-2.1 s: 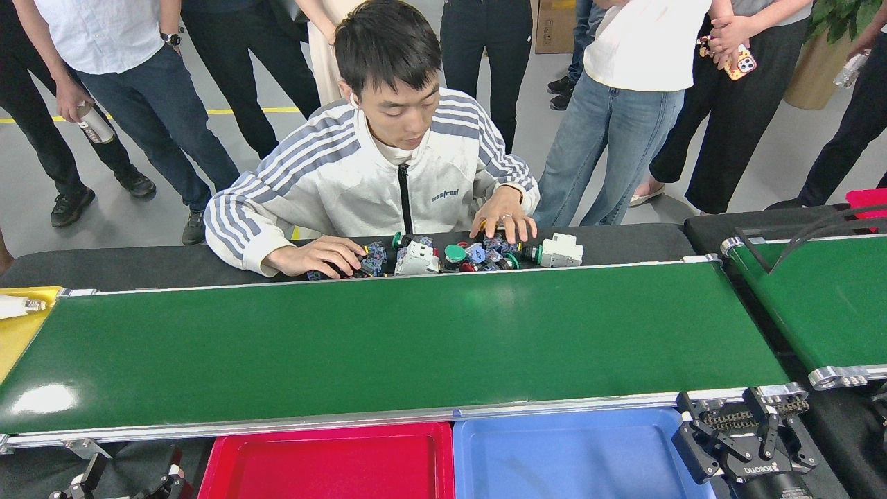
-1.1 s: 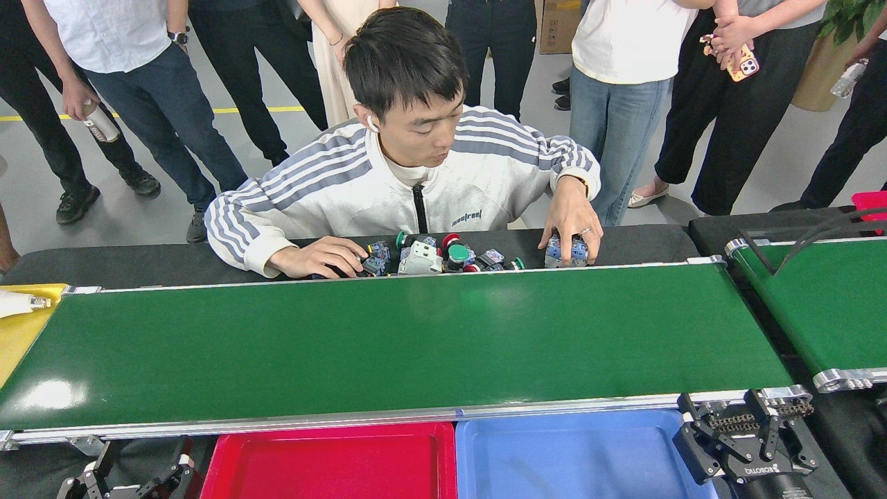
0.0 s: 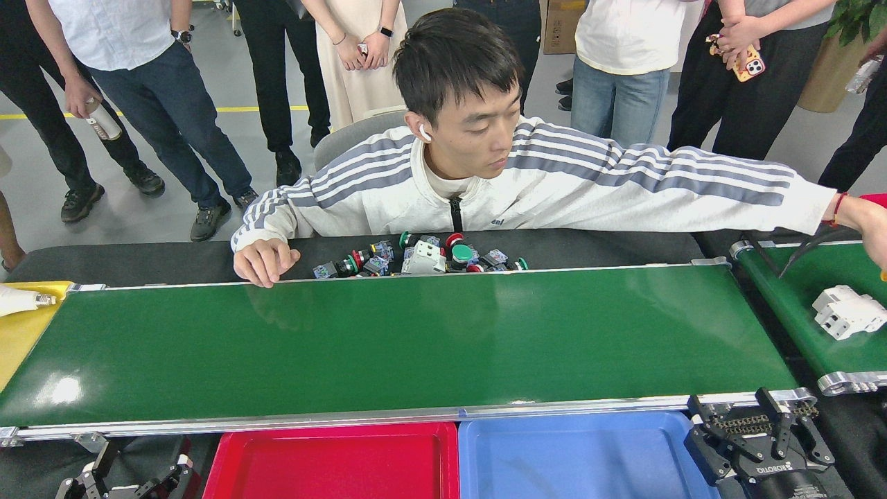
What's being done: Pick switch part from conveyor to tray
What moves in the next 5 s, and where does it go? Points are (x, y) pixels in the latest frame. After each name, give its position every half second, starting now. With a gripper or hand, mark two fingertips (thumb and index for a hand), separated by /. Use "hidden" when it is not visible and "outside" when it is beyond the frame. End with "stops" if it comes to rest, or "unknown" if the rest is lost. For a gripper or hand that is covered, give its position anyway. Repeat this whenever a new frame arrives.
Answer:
white circuit breaker: (848, 312) (812, 315) (769, 328) (744, 338) (717, 340) (692, 344) (668, 351) (651, 403) (639, 476) stops
white circuit breaker with red tab: (424, 261) (424, 261) (424, 261) (426, 261) (428, 260) (433, 259) (437, 259) (437, 259) (436, 259) (450, 252) (481, 234)
yellow push-button switch: hidden (875, 298) (835, 303) (795, 312) (750, 332) (727, 334) (703, 333) (675, 334) (645, 336) (614, 337) (588, 335)
green push-button switch: hidden (885, 287) (860, 292) (825, 295) (786, 300) (727, 301) (703, 302) (675, 303) (646, 303) (617, 304) (596, 303)
red push-button switch: (486, 266) (487, 266) (496, 263) (722, 236) (874, 298) (848, 308) (806, 318) (740, 344) (709, 344) (677, 345) (650, 343)
green push-button switch: (506, 261) (506, 261) (513, 259) (731, 229) (881, 285) (863, 288) (832, 294) (790, 294) (715, 293) (676, 296) (652, 298)
red push-button switch: (459, 248) (459, 248) (459, 248) (462, 249) (464, 249) (469, 249) (479, 249) (570, 241) (779, 254) (855, 317) (818, 320)
green push-button switch: (462, 256) (462, 256) (462, 256) (463, 256) (465, 256) (471, 257) (484, 258) (587, 247) (812, 251) (881, 305) (863, 304)
hand on the left: (297, 255)/(287, 266) (304, 238)/(294, 254) (313, 233)/(329, 225) (306, 237)/(315, 236) (309, 236)/(305, 250) (315, 235)/(329, 230) (322, 231)/(336, 226) (318, 236)/(331, 240) (313, 238)/(324, 243) (320, 238)/(331, 242) (326, 239)/(339, 242)
hand on the right: (883, 272)/(886, 263) (691, 214)/(717, 239) (501, 264)/(526, 266) (700, 222)/(729, 230) (784, 259)/(799, 273) (468, 233)/(458, 233) (473, 256)/(496, 270) (557, 249)/(590, 257) (661, 234)/(704, 242) (567, 240)/(591, 259) (571, 230)/(585, 242)
robot's right gripper: (758, 394)/(695, 400) (759, 396)/(696, 402) (758, 387)/(696, 392) (760, 361)/(700, 363) (760, 360)/(702, 362) (730, 354)/(674, 359) (664, 343)/(660, 344) (674, 412)/(624, 427) (701, 419)/(640, 421) (678, 361)/(619, 364) (619, 332)/(571, 338)

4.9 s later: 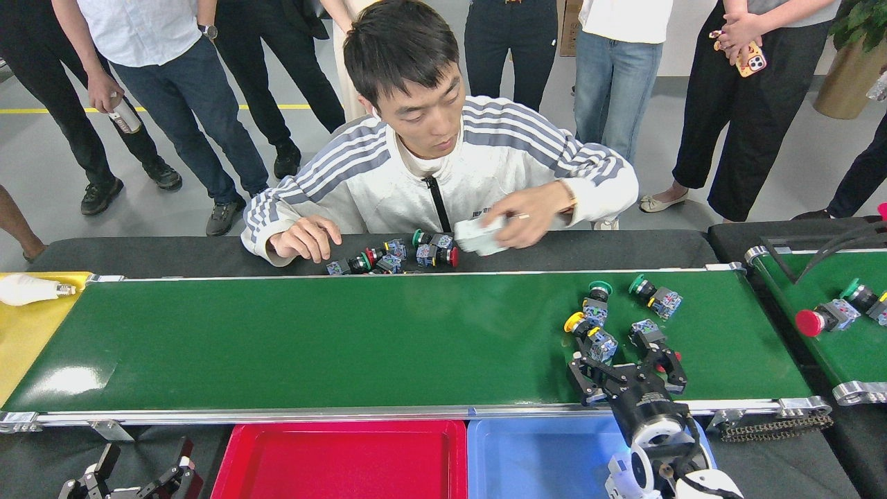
white circuit breaker: (638, 478) (647, 485) (654, 482) (651, 484) (646, 481) (650, 484) (654, 484) (655, 485) (648, 481) (636, 475) (626, 471)
white circuit breaker with red tab: (481, 234) hidden (884, 315) (861, 320) (804, 325) (779, 335) (755, 339) (724, 341) (686, 337) (640, 330) (598, 327)
yellow push-button switch: (590, 337) (580, 330) (495, 387) (406, 464) (401, 465) (404, 465) (407, 463) (409, 462) (404, 463) (392, 465) (385, 466)
green push-button switch: (596, 304) (595, 302) (573, 304) (546, 304) (511, 302) (486, 303) (463, 302) (436, 302) (401, 301) (359, 304) (319, 307)
red push-button switch: (654, 344) (637, 341) (608, 342) (577, 342) (541, 341) (514, 341) (489, 340) (460, 360) (434, 447) (430, 465) (422, 459)
green push-button switch: (656, 297) (640, 301) (613, 299) (586, 299) (551, 298) (528, 299) (504, 298) (477, 298) (442, 297) (400, 298) (361, 300)
red push-button switch: (827, 317) (788, 329) (748, 324) (720, 326) (684, 322) (658, 324) (634, 324) (605, 324) (568, 322) (525, 320) (484, 319)
green push-button switch: (868, 302) (849, 311) (799, 328) (760, 335) (724, 332) (698, 334) (673, 335) (643, 336) (605, 333) (561, 328) (520, 327)
green push-button switch: (432, 241) (444, 240) (446, 240) (447, 243) (467, 252) (544, 244) hidden (847, 335) (782, 354) (736, 345) (693, 341)
red push-button switch: (438, 256) (448, 255) (450, 255) (452, 251) (477, 261) (554, 260) hidden (867, 306) (834, 309) (779, 307) (735, 317)
red push-button switch: (387, 252) (399, 251) (401, 251) (402, 251) (396, 251) (399, 251) (404, 251) (509, 264) (875, 314) (834, 317) (780, 323)
green push-button switch: (348, 266) (360, 263) (362, 263) (364, 262) (358, 263) (360, 263) (366, 262) (370, 262) (365, 262) (370, 262) (465, 259)
red push-button switch: (385, 265) (397, 262) (399, 262) (402, 262) (398, 262) (403, 261) (408, 261) (411, 259) (413, 256) (444, 261) (485, 256)
red push-button switch: (396, 255) (407, 252) (409, 252) (410, 251) (403, 252) (407, 251) (412, 251) (416, 251) (421, 251) (454, 258) (496, 253)
hand on the left: (326, 238)/(340, 241) (328, 240)/(338, 245) (337, 234)/(349, 234) (346, 233)/(362, 229) (343, 233)/(357, 232) (343, 236)/(357, 239) (336, 228)/(334, 243) (339, 230)/(336, 243) (337, 233)/(350, 232) (351, 255)/(368, 256) (348, 248)/(360, 243)
hand on the right: (481, 223)/(498, 238) (863, 252)/(869, 252) (541, 239)/(556, 251) (441, 254)/(430, 244) (451, 265)/(464, 266) (537, 263)/(561, 269) (809, 289)/(821, 287) (769, 306)/(786, 298) (400, 246)/(419, 262) (431, 258)/(442, 266) (462, 251)/(475, 264)
robot's left gripper: (118, 447)/(186, 442) (130, 442)/(196, 439) (129, 440)/(196, 437) (129, 440)/(196, 437) (129, 440)/(196, 437) (131, 431)/(198, 428) (131, 430)/(198, 428) (184, 389)/(245, 399) (257, 328)/(309, 346) (285, 319)/(331, 336) (282, 307)/(329, 321)
robot's right gripper: (634, 337)/(580, 343) (582, 327)/(578, 327) (505, 377)/(498, 381) (464, 408)/(424, 455) (692, 448)/(632, 446) (597, 361)/(543, 376) (505, 324)/(457, 343) (460, 334)/(459, 334) (442, 426)/(405, 480) (567, 390)/(515, 407) (653, 355)/(595, 353)

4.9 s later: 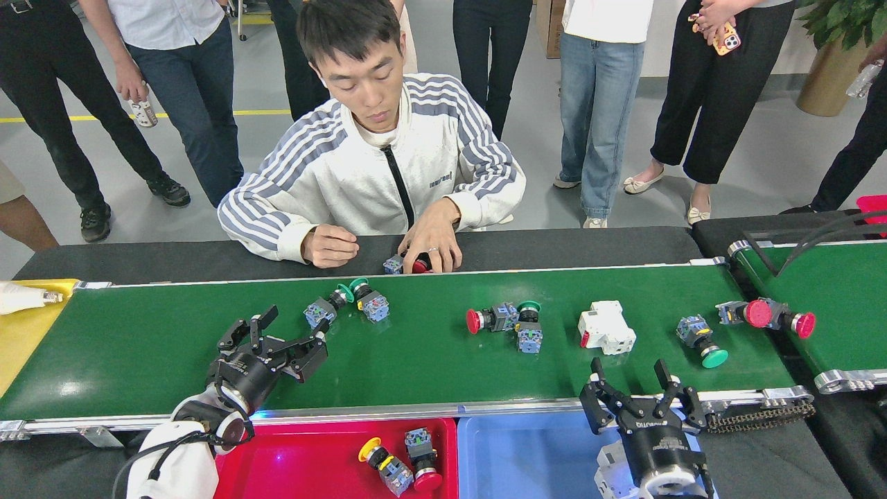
white circuit breaker: (626, 471) (624, 470) (628, 471) (637, 475) (637, 476) (640, 476) (643, 477) (642, 477) (648, 480) stops
white circuit breaker with red tab: (606, 327) (571, 328) (559, 333) (545, 403) (522, 462) (519, 469) (521, 469) stops
yellow push-button switch: (385, 466) (383, 466) (387, 465) (394, 465) (394, 467) (395, 466) (397, 465) stops
green push-button switch: (327, 306) (295, 308) (311, 332) hidden hidden hidden hidden hidden hidden hidden hidden
green push-button switch: (369, 299) (337, 302) (352, 323) (368, 347) (343, 357) (315, 357) (287, 355) (261, 349) (259, 350) (304, 436) (316, 475)
red push-button switch: (492, 319) (459, 320) (435, 320) (416, 321) (385, 323) (359, 323) (332, 322) (304, 322) (292, 319) (266, 320) (239, 320)
green push-button switch: (528, 327) (495, 327) (471, 328) (451, 330) (420, 332) (393, 333) (365, 332) (337, 331) (320, 328) (291, 329) (262, 328)
green push-button switch: (701, 341) (666, 340) (643, 343) (624, 348) (592, 351) (564, 352) (536, 350) (484, 371) (392, 457) (358, 498) (360, 498)
red push-button switch: (743, 313) (710, 327) (687, 337) (670, 343) (640, 344) (612, 345) (583, 339) (553, 337) (532, 338) (501, 338) (471, 337)
red push-button switch: (787, 319) (757, 335) (736, 346) (719, 353) (689, 355) (660, 357) (630, 358) (599, 358) (577, 359) (546, 360) (514, 359)
green push-button switch: (402, 263) (671, 245) (825, 295) (841, 338) (768, 353) (724, 362) (694, 363) (664, 363) (641, 366) (608, 366) (577, 366)
red push-button switch: (420, 263) (695, 233) (836, 275) (847, 312) (779, 330) (735, 340) (706, 341) (677, 341) (656, 345) (625, 346) (594, 346)
red push-button switch: (432, 261) (703, 230) (849, 274) (870, 313) (833, 313) (774, 337) (736, 346) (706, 347) (685, 351) (653, 351) (622, 352)
hand on the left: (345, 247)/(356, 240) (356, 254)/(370, 252) (366, 259)/(381, 261) (378, 259)/(394, 261) (382, 258)/(396, 260) (386, 258)/(400, 261) (391, 258)/(405, 261) (392, 258)/(406, 261) (400, 256)/(415, 258) stops
hand on the right: (401, 254)/(409, 270) (660, 245)/(691, 242) (807, 289)/(847, 276) (625, 256)/(633, 248) (452, 235)/(438, 233) (447, 247)/(434, 248) (451, 249)/(439, 251) (452, 251)/(439, 255) (460, 252)/(447, 256) stops
robot's left gripper: (281, 311)/(327, 325) (272, 311)/(315, 318) (307, 310)/(309, 311) (346, 439)/(382, 490) (252, 416)/(309, 429) (216, 412)/(278, 412) (247, 375)/(305, 377) (249, 358)/(295, 357) (258, 347)/(263, 347) (289, 436)/(335, 474) (193, 402)/(253, 411)
robot's right gripper: (656, 364)/(598, 363) (605, 335)/(551, 340) (550, 323)/(548, 323) (586, 410)/(530, 431) (617, 413)/(560, 429) (633, 398)/(575, 410) (553, 342)/(512, 350) (505, 343)/(504, 344) (420, 420)/(372, 470) (594, 424)/(537, 437) (634, 382)/(574, 385)

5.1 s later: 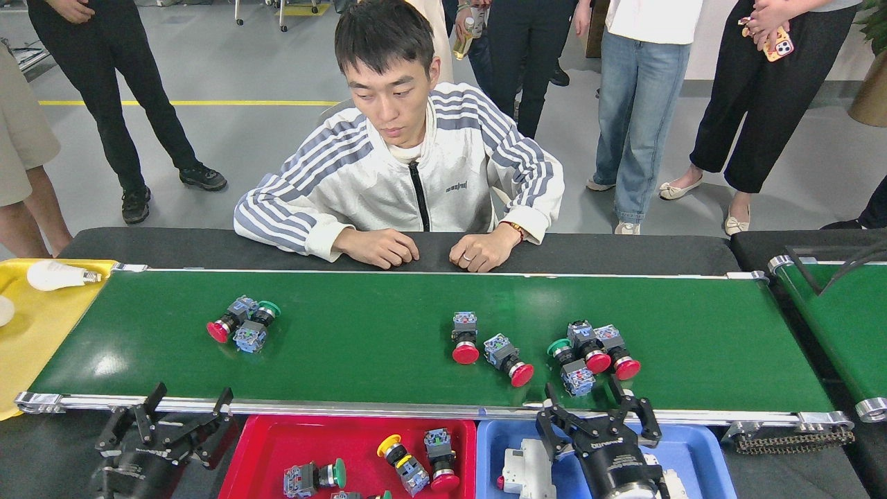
white circuit breaker: (651, 482) (647, 479) (636, 474) (629, 471) (629, 473) (626, 472) (625, 471) (610, 467) stops
white circuit breaker with red tab: (528, 470) (523, 469) (514, 467) (509, 466) (510, 467) (510, 467) (508, 467) (494, 465) stops
yellow push-button switch: (403, 463) (399, 463) (391, 465) (390, 467) (391, 467) (395, 464) (393, 464) (379, 469) stops
red push-button switch: (441, 459) (436, 458) (428, 458) (423, 459) (424, 460) (424, 462) (420, 462) (408, 464) stops
green push-button switch: (315, 477) (311, 478) (302, 481) (294, 484) (294, 485) (293, 488) (289, 489) (275, 495) stops
red push-button switch: (233, 319) (199, 321) (167, 318) (153, 308) (130, 309) (97, 312) (64, 316) (14, 331) hidden hidden hidden
green push-button switch: (256, 327) (223, 328) (186, 332) (170, 347) (243, 396) hidden hidden hidden hidden hidden hidden
green push-button switch: (360, 498) (357, 498) hidden hidden hidden hidden hidden hidden hidden hidden (310, 496)
red push-button switch: (464, 337) (431, 337) (389, 338) (353, 340) (325, 341) (291, 344) (257, 347) (207, 359) (174, 364) (151, 366) hidden
red push-button switch: (507, 359) (472, 358) (429, 358) (392, 359) (363, 362) (328, 365) (293, 368) (243, 377) (212, 379) (202, 372) (228, 393)
green push-button switch: (570, 366) (538, 360) (434, 428) (348, 471) (350, 471) (353, 473) (352, 474) (339, 478) (336, 478) (336, 478) (346, 478)
red push-button switch: (588, 347) (551, 338) (508, 334) (472, 334) (445, 337) (411, 337) (376, 341) (329, 346) (295, 350) (263, 354) (238, 358)
red push-button switch: (615, 352) (582, 347) (540, 344) (503, 343) (475, 345) (442, 347) (407, 348) (360, 353) (325, 357) (292, 361) (271, 362)
hand on the left: (403, 255)/(417, 256) (399, 255)/(412, 257) (386, 257)/(400, 259) (379, 258)/(393, 261) (381, 258)/(395, 261) (378, 258)/(392, 261) (375, 259)/(388, 262) (355, 261)/(369, 265) stops
hand on the right: (462, 252)/(449, 256) (457, 252)/(444, 256) (444, 253)/(432, 257) (437, 254)/(425, 258) (439, 254)/(427, 258) (436, 254)/(424, 258) (433, 255)/(420, 259) (413, 257)/(401, 261) stops
robot's left gripper: (165, 387)/(227, 393) (169, 341)/(223, 350) (139, 345)/(192, 344) (162, 329)/(170, 329) (245, 416)/(282, 445) (227, 425)/(283, 440) (167, 427)/(232, 429) (149, 389)/(213, 385) (140, 381)/(192, 376) (167, 378)/(171, 377) (245, 492)/outside
robot's right gripper: (610, 379)/(552, 386) (544, 364)/(542, 364) (451, 404)/(418, 429) (416, 418)/(365, 466) (641, 414)/(582, 421) (669, 412)/(607, 418) (673, 411)/(612, 417) (673, 406)/(612, 413) (679, 406)/(618, 413) stops

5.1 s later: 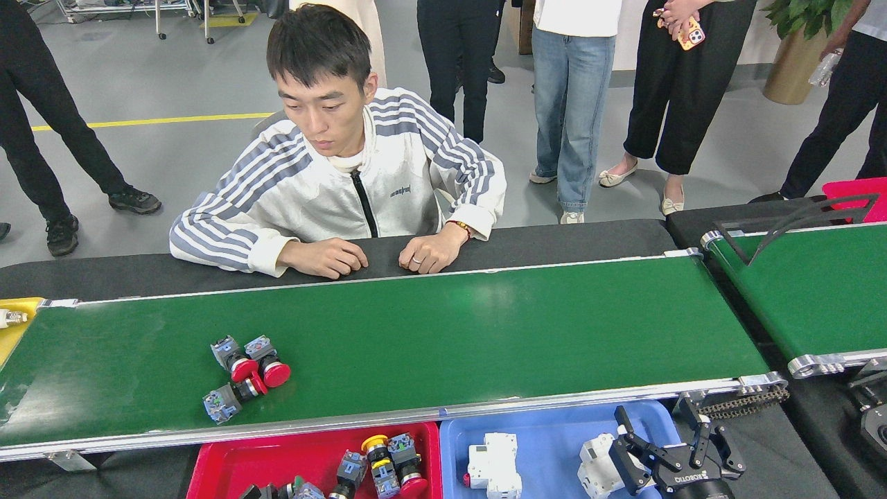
green push-button switch: (310, 496) (328, 498) (327, 498) (326, 498) (324, 498) (323, 498) (327, 498) (333, 498) (332, 498) (326, 498) (319, 498)
red push-button switch: (233, 396) (197, 402) (163, 403) (148, 388) (131, 378) (150, 405) (186, 434) hidden hidden hidden hidden
red push-button switch: (234, 359) (200, 363) (167, 366) (143, 359) (112, 359) (115, 373) (126, 389) (98, 397) (64, 401) (27, 406) (3, 409)
red push-button switch: (268, 362) (233, 364) (200, 367) (177, 352) (148, 342) (121, 340) (100, 339) (77, 337) (45, 341) (18, 347) hidden
hand on the left: (353, 261)/(367, 265) (353, 261)/(367, 265) (351, 261)/(365, 265) (351, 262)/(364, 266) (346, 262)/(360, 266) (347, 262)/(361, 266) (352, 262)/(366, 266) (358, 261)/(372, 265) (356, 260)/(370, 263) (346, 257)/(359, 260) (332, 256)/(346, 260)
robot's left gripper: (249, 493)/outside (129, 480)/(194, 475) (90, 431)/(156, 425) (86, 412)/(147, 404) (96, 390)/(151, 379) (129, 371)/(134, 370) (234, 470)/(258, 483) (220, 479)/outside (51, 449)/(123, 432) outside/(63, 386) outside/(10, 397)

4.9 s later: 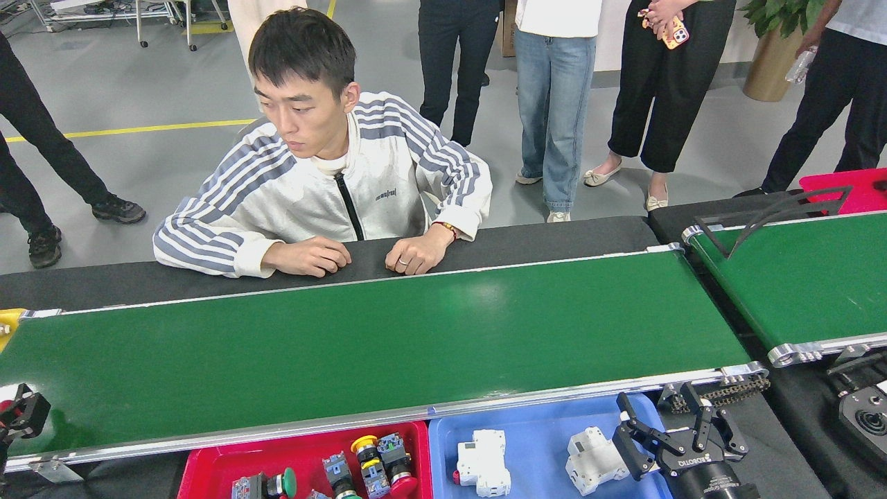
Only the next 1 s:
hand on the left: (337, 258)/(351, 262) (318, 251)/(332, 253) outside
robot's left gripper: outside/(24, 391) outside outside

